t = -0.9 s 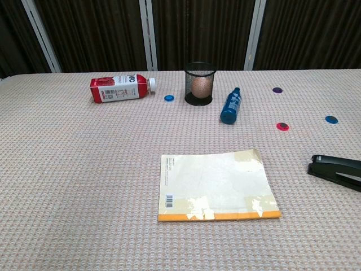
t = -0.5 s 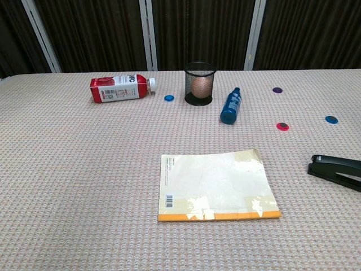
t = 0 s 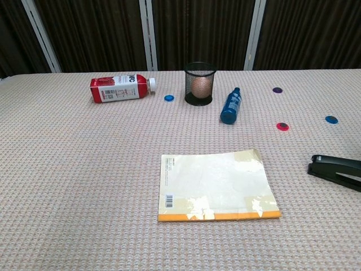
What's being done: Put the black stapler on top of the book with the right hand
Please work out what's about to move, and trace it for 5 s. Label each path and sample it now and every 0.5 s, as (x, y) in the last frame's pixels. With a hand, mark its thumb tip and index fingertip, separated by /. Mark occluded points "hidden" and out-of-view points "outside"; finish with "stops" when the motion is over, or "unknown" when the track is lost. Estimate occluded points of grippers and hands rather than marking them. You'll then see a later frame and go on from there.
black stapler: (342, 173) (342, 173) (342, 172) (342, 169) (338, 164) (311, 164) (254, 179) (232, 180) (227, 182) stops
right robot hand: outside (360, 179)/(347, 144) (360, 183)/(344, 156) (357, 179)/(352, 158) (351, 173)/(354, 154) (325, 173)/(329, 152) (266, 187)/(268, 166) (245, 186)/(244, 161) (247, 181)/(228, 133) (287, 163)/(256, 97) (345, 141)/(314, 69)

